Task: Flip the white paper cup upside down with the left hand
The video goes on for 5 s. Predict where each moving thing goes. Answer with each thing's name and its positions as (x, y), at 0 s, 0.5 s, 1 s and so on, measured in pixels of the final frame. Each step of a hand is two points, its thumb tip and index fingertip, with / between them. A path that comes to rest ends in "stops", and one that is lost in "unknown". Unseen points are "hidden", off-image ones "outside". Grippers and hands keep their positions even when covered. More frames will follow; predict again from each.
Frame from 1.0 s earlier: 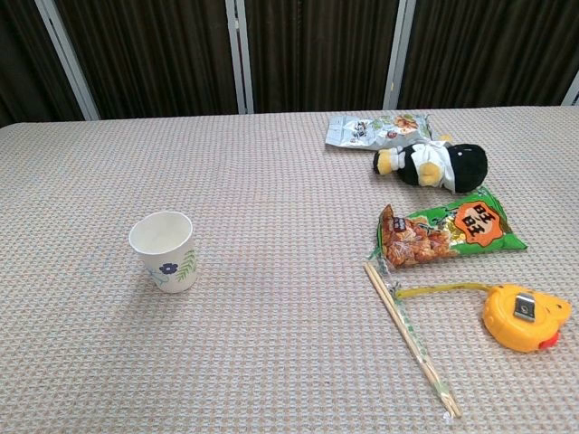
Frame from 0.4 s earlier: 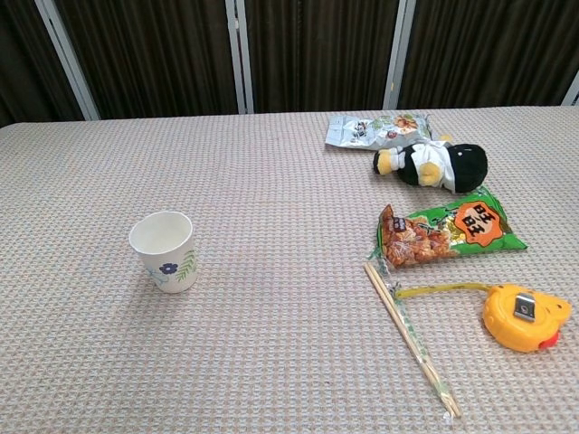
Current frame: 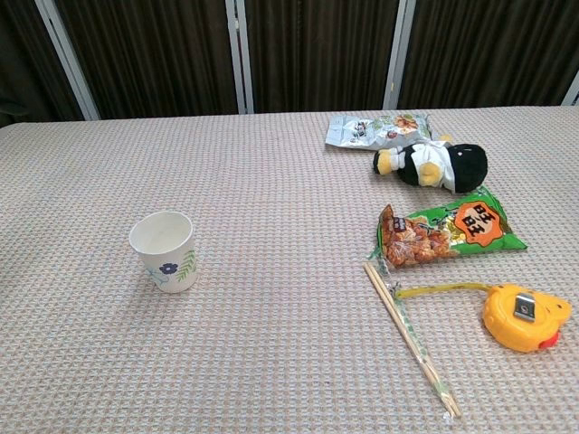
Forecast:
white paper cup: (166, 250) (166, 250) (166, 250) (163, 252) (179, 238) (136, 251) (116, 251) (113, 255) (141, 243) (176, 237) (164, 251)
left hand: outside (104, 253)/(145, 167) (152, 268)/(182, 199) (155, 268)/(167, 220) (173, 252)/(175, 203) (121, 271)/(135, 216) (112, 274)/(132, 212) (129, 279)/(140, 234) (165, 261)/(165, 219) (198, 252)/(192, 208) (169, 269)/(166, 213)

